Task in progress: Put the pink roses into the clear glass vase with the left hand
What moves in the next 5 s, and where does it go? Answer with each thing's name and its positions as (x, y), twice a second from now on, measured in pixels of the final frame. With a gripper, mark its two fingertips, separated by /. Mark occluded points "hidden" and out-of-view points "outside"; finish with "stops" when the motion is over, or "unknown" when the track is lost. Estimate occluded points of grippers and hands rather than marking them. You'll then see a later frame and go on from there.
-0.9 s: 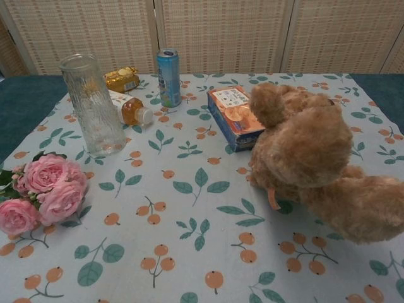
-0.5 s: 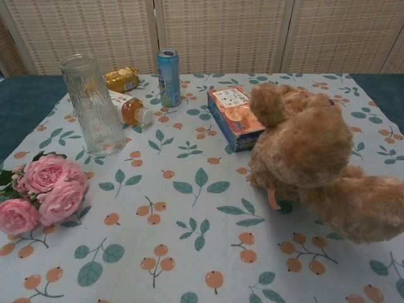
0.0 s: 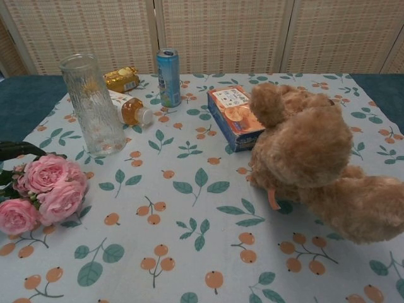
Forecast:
pink rose bouquet: (38, 193) (40, 194) (40, 190) (30, 119) (32, 56) (41, 18) (56, 17) (69, 15) (67, 18) (54, 38) (47, 42)
left robot gripper: (46, 153)/(11, 192) (52, 155)/(24, 210) (37, 172)/(27, 191) outside outside outside outside outside outside (46, 47)/(45, 60) (8, 59)/(13, 95)

